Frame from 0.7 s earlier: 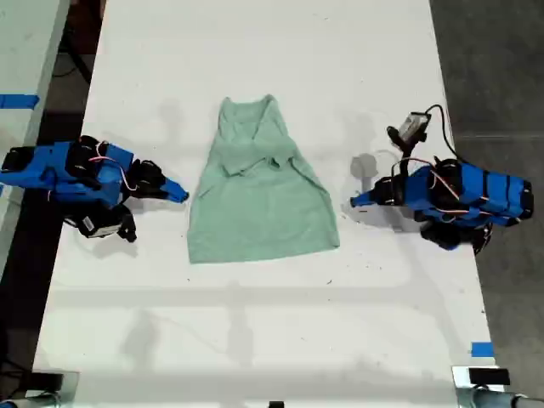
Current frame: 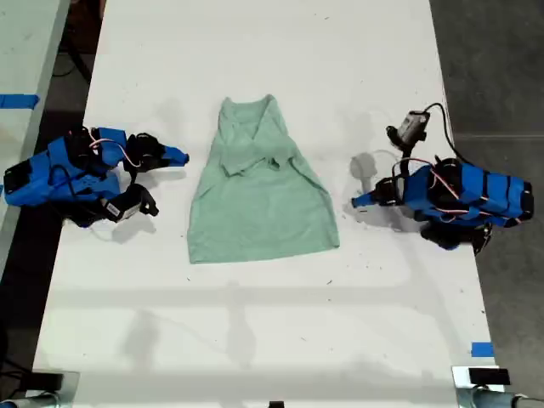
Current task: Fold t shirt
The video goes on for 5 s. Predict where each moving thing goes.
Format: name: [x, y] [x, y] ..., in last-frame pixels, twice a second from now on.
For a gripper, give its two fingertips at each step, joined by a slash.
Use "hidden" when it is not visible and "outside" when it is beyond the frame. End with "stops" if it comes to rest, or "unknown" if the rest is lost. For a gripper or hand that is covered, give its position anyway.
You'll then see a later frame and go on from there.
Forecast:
right gripper: [352, 201]/[354, 205] [336, 209]/[347, 213] [321, 223]/[337, 224] [323, 222]/[329, 224] [318, 214]/[321, 217] [288, 222]/[297, 222] [274, 228]/[291, 225] [326, 204]/[335, 205] [353, 200]/[357, 203] stops

